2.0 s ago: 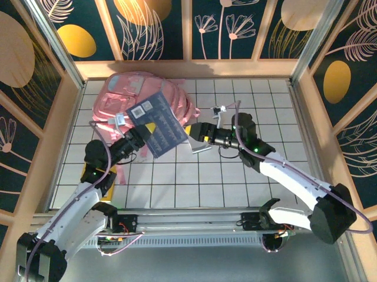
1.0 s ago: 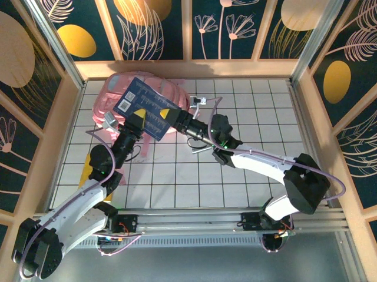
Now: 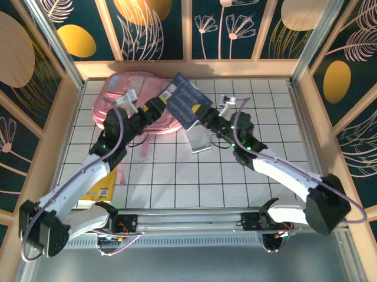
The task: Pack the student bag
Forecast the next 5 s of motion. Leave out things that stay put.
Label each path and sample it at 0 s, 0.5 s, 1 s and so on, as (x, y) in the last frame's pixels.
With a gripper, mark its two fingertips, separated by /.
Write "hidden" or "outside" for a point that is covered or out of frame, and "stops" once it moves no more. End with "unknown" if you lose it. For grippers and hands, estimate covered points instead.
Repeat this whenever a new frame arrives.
dark blue book: (186, 101) (205, 108) (221, 114) (220, 114) (219, 113) (217, 110) (210, 112) (189, 115) (172, 114) hidden hidden
pink backpack: (143, 104) (143, 104) (143, 104) (144, 104) (145, 104) (148, 106) (153, 113) (156, 117) (155, 116) (153, 114) (153, 112)
robot's left gripper: (156, 106)/(164, 99) (154, 93)/(165, 89) (160, 97)/(168, 95) (164, 103)/(170, 101) (163, 101)/(163, 100) (149, 76)/(149, 76) (152, 89)/(153, 89) (153, 89)/(153, 89) (154, 89)/(154, 89) (153, 87)/(153, 87) (143, 82)/(143, 82)
robot's right gripper: (194, 107)/(195, 108) (225, 114)/(226, 114) (229, 118)/(230, 119) (229, 119)/(230, 119) (228, 121)/(229, 121) (226, 111)/(227, 112) (221, 113)/(222, 114) (201, 118)/(202, 119) (171, 114)/(172, 115) (145, 114)/(149, 117) (161, 101)/(171, 107)

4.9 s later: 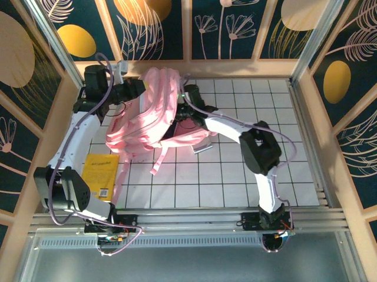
pink backpack: (153, 113) (150, 103) (147, 97) (148, 102) stops
small grey notebook: (197, 138) (197, 138) (197, 138) (197, 138) (197, 139) (198, 148) (198, 153) (198, 154) (199, 154) (198, 156) (197, 158)
robot's left gripper: (146, 84)/(147, 84) (136, 73)/(136, 73) (135, 67)/(139, 64) (137, 76)/(145, 72) (157, 103)/(166, 101) (172, 123)/(181, 122) (166, 147)/(175, 144) (175, 149)/(185, 147) (179, 153)/(188, 150) (182, 151)/(190, 148) (182, 151)/(190, 148)
robot's right gripper: (154, 107)/(164, 112) (183, 92)/(195, 97) (198, 114)/(210, 118) (194, 131)/(195, 131) (191, 140)/(191, 140) (204, 158)/(204, 158) (208, 138)/(216, 140) (212, 149)/(220, 152) (212, 147)/(219, 149) (209, 148)/(216, 150) (203, 153)/(207, 156)

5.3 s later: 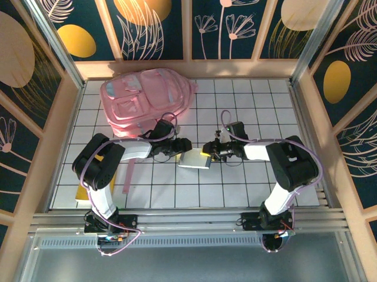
pink backpack: (147, 102) (147, 102) (147, 102) (147, 102) (147, 102) (147, 102) (147, 102) (147, 102) (147, 102) (148, 103) (174, 110)
small grey notebook: (196, 158) (196, 147) (197, 136) (197, 132) (197, 130) (209, 130) (219, 130) (223, 131) (224, 132) (228, 132) (242, 121)
robot's left gripper: (183, 151)/(191, 148) (179, 143)/(189, 140) (184, 138)/(189, 134) (186, 130)/(186, 130) (185, 130)/(186, 129) (178, 122)/(182, 118) (160, 84)/(169, 79) (163, 87)/(170, 83) (168, 89)/(172, 86) (173, 89)/(174, 89) (184, 94)/(184, 94)
robot's right gripper: (201, 152)/(203, 155) (203, 141)/(204, 142) (204, 131)/(205, 132) (204, 127)/(205, 130) (200, 128)/(201, 130) (209, 125)/(209, 126) (222, 128)/(224, 130) (225, 129)/(226, 131) (224, 131)/(226, 133) (229, 130)/(231, 132) (243, 119)/(245, 121)

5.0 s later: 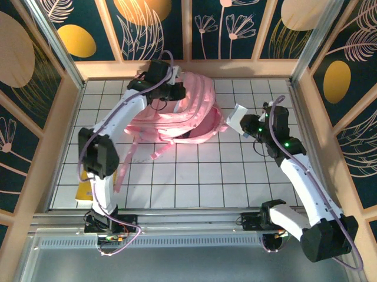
pink backpack: (174, 110) (173, 115) (174, 114) (175, 113) (174, 111) (177, 115) (179, 120) (181, 125) (181, 125) (181, 125) (201, 119)
small grey notebook: (242, 121) (224, 126) (195, 120) hidden hidden hidden hidden hidden hidden hidden hidden
yellow book: (98, 178) (98, 178) (98, 178) (98, 178) (98, 178) (98, 178) (98, 178) (98, 178) (98, 178) (108, 166) (136, 156)
robot's left gripper: (184, 94)/(184, 94) (169, 91)/(169, 91) (174, 91)/(174, 91) (173, 89)/(173, 89) (169, 85)/(169, 85) (169, 86)/(169, 86) (169, 87)/(174, 85) (112, 127)/(127, 113) (104, 169)/(116, 152) (115, 159)/(127, 144) (145, 151)/(159, 140)
robot's right gripper: (243, 120)/(245, 121) (227, 125)/(229, 127) (197, 121)/(199, 122) (167, 111)/(175, 117) (179, 107)/(188, 115) (210, 110)/(222, 118) (234, 110)/(248, 120) (224, 119)/(240, 125) (209, 128)/(225, 131) (204, 131)/(220, 133) (196, 134)/(211, 135)

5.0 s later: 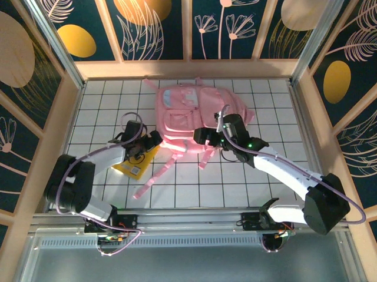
pink backpack: (201, 119) (215, 110) stops
yellow book: (136, 156) (163, 152) (163, 153) (163, 154) (168, 158) (172, 160) (171, 157) (168, 154) (164, 134) (166, 125) (168, 119)
robot's left gripper: (145, 151)/(160, 140) (169, 145)/(183, 134) (141, 142)/(156, 131) (146, 151)/(160, 139) (152, 162)/(166, 152) (156, 165)/(169, 156) (158, 165)/(171, 156) (147, 161)/(163, 153) (138, 136)/(154, 128) (158, 121)/(164, 121) (164, 122)/(164, 122)
robot's right gripper: (196, 134)/(211, 135) (197, 134)/(211, 136) (181, 153)/(193, 155) (171, 148)/(184, 151) (176, 155)/(190, 156) (175, 157)/(188, 159) (174, 155)/(182, 159) (174, 158)/(176, 159) (165, 137)/(167, 137) (176, 130)/(177, 129) (184, 125)/(185, 125)

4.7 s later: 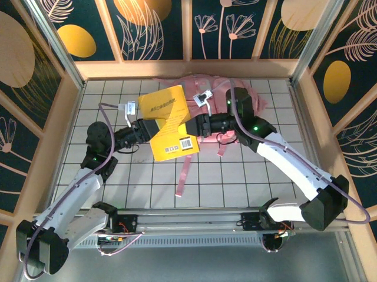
pink backpack: (216, 108) (216, 108) (216, 108) (216, 108) (216, 108) (216, 108) (213, 109) (207, 110) (182, 117) (168, 122) (168, 122)
yellow book: (169, 123) (167, 117) (165, 109) (165, 107) (168, 107) (205, 104) (256, 103) (259, 111) (255, 115) (244, 118) (240, 120)
robot's left gripper: (163, 120)/(165, 121) (164, 121)/(164, 122) (155, 111)/(154, 111) (157, 111)/(157, 111) (158, 111)/(157, 110) (167, 98)/(174, 94) (190, 113)/(201, 108) (183, 116)/(197, 110) (131, 115)/(146, 106) (172, 112)/(185, 114) (182, 123)/(189, 124)
robot's right gripper: (179, 129)/(180, 128) (185, 123)/(187, 123) (183, 126)/(188, 124) (178, 115)/(180, 116) (176, 117)/(177, 117) (215, 104)/(217, 105) (261, 114)/(263, 116) (260, 117)/(262, 119) (257, 120)/(259, 121) (245, 123)/(247, 124) (241, 125)/(243, 126)

